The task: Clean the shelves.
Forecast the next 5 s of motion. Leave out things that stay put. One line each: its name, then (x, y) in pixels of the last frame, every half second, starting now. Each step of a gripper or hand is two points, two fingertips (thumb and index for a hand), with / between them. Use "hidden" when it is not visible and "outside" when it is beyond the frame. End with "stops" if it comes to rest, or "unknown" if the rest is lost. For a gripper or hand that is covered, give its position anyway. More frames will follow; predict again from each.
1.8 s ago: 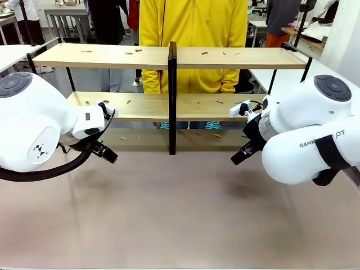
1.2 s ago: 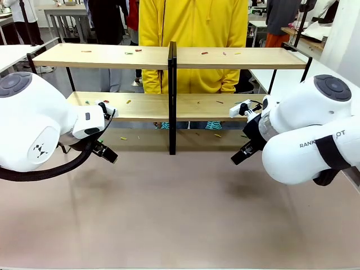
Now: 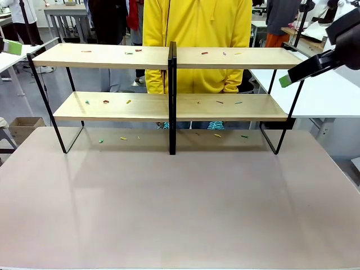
turquoise microfiber duster: (168, 123) (181, 91) (194, 59) (200, 25) (191, 5) hidden (173, 0) (171, 1) (158, 1) (145, 2) (140, 5)
hand on the left: (164, 123)/(161, 128) (176, 92)/(177, 94) (189, 62)/(192, 61) (198, 20)/(206, 25) outside outside outside (167, 1)/(161, 0) (166, 4)/(157, 1) (166, 7)/(153, 2) (165, 10)/(151, 5)
robot's left gripper: (23, 52)/outside (36, 59)/(7, 50) (59, 60)/(25, 50) (78, 64)/(44, 52) (83, 62)/(50, 49) stops
robot's right gripper: (309, 76)/(282, 83) (306, 81)/(278, 87) (305, 84)/(278, 89) (306, 84)/(279, 89) (305, 85)/(279, 90) (305, 86)/(278, 91) (306, 87)/(275, 89) (310, 72)/(276, 72) (312, 53)/(277, 53) (305, 53)/(271, 52) (298, 55)/(264, 55)

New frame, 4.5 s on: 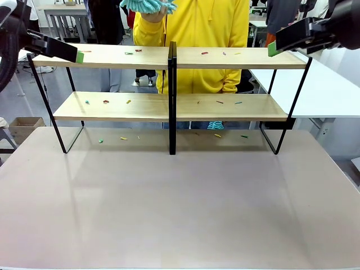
turquoise microfiber duster: (145, 2) (140, 5) (141, 7) (142, 8) (143, 9) (143, 10) (143, 10) (143, 11) (143, 11) (143, 11) (141, 7)
hand on the left: (166, 7)/(153, 2) (165, 10)/(151, 5) (165, 11)/(151, 7) (165, 12)/(151, 8) (165, 12)/(151, 8) (165, 13)/(152, 9) (166, 13)/(157, 7) (166, 14)/(162, 4) (166, 14)/(165, 4) (167, 15)/(165, 4) (171, 5)/(164, 3)
robot's left gripper: (84, 60)/(51, 49) (84, 60)/(51, 49) (84, 60)/(51, 49) (87, 59)/(56, 49) (70, 17)/(66, 35) outside/(67, 23) outside/(95, 30) outside/(123, 28) outside/(129, 34) (137, 16)/(137, 17) (137, 11)/(136, 16)
robot's right gripper: (305, 53)/(271, 52) (298, 55)/(264, 55) stops

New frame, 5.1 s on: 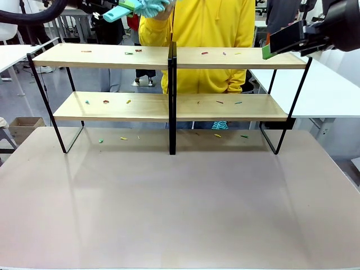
turquoise microfiber duster: (141, 6) (135, 2) (10, 2) hidden hidden hidden hidden (71, 6) hidden (184, 0) (194, 14)
turquoise microfiber duster: (220, 124) (220, 124) (213, 124) (224, 126) (222, 125) (206, 124) (176, 108) (158, 84) (151, 84) (135, 84) (109, 83)
hand on the left: (172, 3)/(164, 3) (204, 92)/(199, 98) (171, 126)/(167, 129) (168, 125)/(162, 130) (167, 124)/(162, 129) (181, 121)/(176, 126) (175, 97)/(169, 101) (164, 69)/(157, 73) (158, 60)/(151, 65) (147, 58)/(140, 63) (127, 57)/(120, 62)
hand on the right: (225, 118)/(228, 123) (227, 118)/(231, 123) (223, 124)/(225, 129) (218, 125)/(223, 130) (218, 124)/(223, 129) (209, 125)/(214, 129) (226, 120)/(228, 125) outside outside outside outside
robot's left gripper: (137, 12)/(136, 16) (133, 7)/(132, 12) outside outside outside outside outside outside/(75, 4) outside outside (203, 31)/(199, 35)

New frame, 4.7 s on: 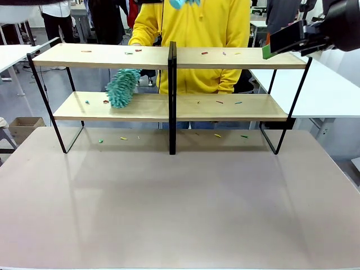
turquoise microfiber duster: (184, 0) (200, 24) (192, 42) (206, 46) (234, 51) (229, 49) (213, 25) hidden hidden hidden hidden
turquoise microfiber duster: (125, 83) (99, 83) (86, 84) (71, 84) (103, 76) (154, 84) (170, 123) hidden hidden (166, 125) (189, 84)
red scrap: (204, 53) (204, 53) (204, 53) hidden hidden (263, 174) stops
pink scrap: (224, 53) (224, 53) (224, 53) (224, 53) (259, 62) (244, 168) (240, 172) stops
yellow scrap: (237, 53) (237, 53) (237, 53) (237, 53) hidden (280, 175) (283, 177) stops
light blue scrap: (87, 102) hidden hidden hidden (47, 140) stops
red scrap: (106, 102) hidden hidden hidden (36, 140) stops
yellow scrap: hidden hidden hidden (42, 115) (44, 134) stops
hand on the left: (141, 57)/(134, 62) (119, 57)/(111, 62) (107, 59)/(100, 64) (104, 59)/(96, 64) (120, 61)/(112, 65) (139, 72)/(138, 82) (175, 109)/(170, 114) (170, 116)/(165, 121) (165, 124)/(161, 128) (163, 121)/(159, 126) (169, 60)/(165, 68)
robot's left gripper: outside/(191, 1) (202, 45)/(197, 48) (194, 60)/(190, 62) (206, 61)/(202, 63) (225, 62)/(221, 64) (209, 51)/(205, 55) (191, 26)/(188, 31) outside outside outside outside

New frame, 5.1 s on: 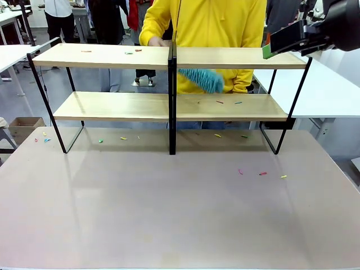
turquoise microfiber duster: hidden hidden hidden (133, 2) (138, 12) (143, 32) (130, 44) (88, 45) (28, 32) (43, 23) (50, 4)
turquoise microfiber duster: (194, 74) (189, 79) (195, 82) (221, 84) (245, 87) (261, 91) (264, 90) (248, 84) (204, 114) hidden (177, 116)
thin orange scrap: (86, 51) (86, 51) (86, 51) (86, 51) (86, 51) (86, 51) hidden hidden hidden (71, 133) (71, 133)
teal scrap: (129, 53) (129, 53) (129, 53) (129, 53) (129, 53) hidden hidden hidden hidden (49, 138) (49, 138)
red scrap: (138, 51) (138, 51) (138, 51) (138, 51) (138, 51) hidden hidden hidden hidden (84, 134) (84, 134)
tiny brown scrap: (199, 102) (199, 102) (199, 102) hidden hidden hidden hidden (284, 153) stops
thin dark red scrap: (219, 102) (219, 102) (219, 102) hidden hidden hidden (292, 148) stops
thin blue scrap: (238, 103) (238, 103) (238, 103) hidden hidden hidden (290, 141) stops
hand on the left: (171, 45)/(167, 53) (185, 53)/(179, 59) (201, 59)/(194, 63) (221, 63)/(213, 69) (238, 69)/(231, 77) (251, 72)/(246, 80) (249, 73)/(245, 79) (230, 71)/(227, 76) (185, 99)/(181, 104) (168, 120)/(163, 125) (162, 98)/(158, 105)
hand on the right: (226, 120)/(228, 124) outside outside outside outside outside outside outside (234, 121)/(236, 126) (230, 124)/(233, 128) (231, 124)/(234, 129)
robot's left gripper: outside outside outside outside (142, 36)/(142, 36) (141, 41)/(137, 43) (132, 59)/(128, 60) (90, 67)/(85, 68) (22, 47)/(17, 49) (47, 37)/(42, 40) (44, 14)/(42, 19)

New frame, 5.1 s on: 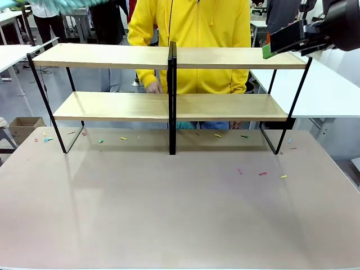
turquoise microfiber duster: (51, 0) hidden hidden hidden hidden hidden (48, 48) (59, 142) (58, 155) (58, 168) (62, 180)
turquoise microfiber duster: (177, 116) (183, 111) (225, 114) (250, 113) (242, 108) (220, 100) (185, 119) (170, 124) (165, 116) (159, 109) (152, 110)
yellow scrap: (218, 136) (218, 136) (244, 139) (264, 140) (271, 141) stops
green scrap: (244, 137) (244, 137) hidden hidden hidden (269, 138) stops
hand on the left: (161, 92)/(157, 100) (184, 87)/(179, 90) (223, 90)/(218, 94) (239, 89)/(235, 94) (226, 86)/(224, 91) (203, 83)/(202, 88) (169, 106)/(165, 111) (162, 119)/(159, 125) (160, 104)/(156, 108) (159, 91)/(154, 94) (158, 90)/(152, 93)
hand on the right: (231, 124)/(234, 129) outside (247, 98)/(248, 107) outside outside outside (235, 119)/(238, 123) (231, 125)/(234, 129) (225, 124)/(229, 127) (221, 123)/(224, 126) outside
robot's left gripper: (29, 2)/(28, 8) outside outside outside outside outside outside outside outside outside outside
robot's right gripper: (299, 54)/(265, 54) (299, 54)/(265, 54) (299, 54)/(265, 54) (299, 54)/(265, 54) (299, 54)/(265, 54) (299, 54)/(265, 54) (272, 91)/(245, 90) (265, 135)/(244, 122) (286, 154)/(273, 129) (296, 163)/(284, 139) (295, 160)/(283, 135)

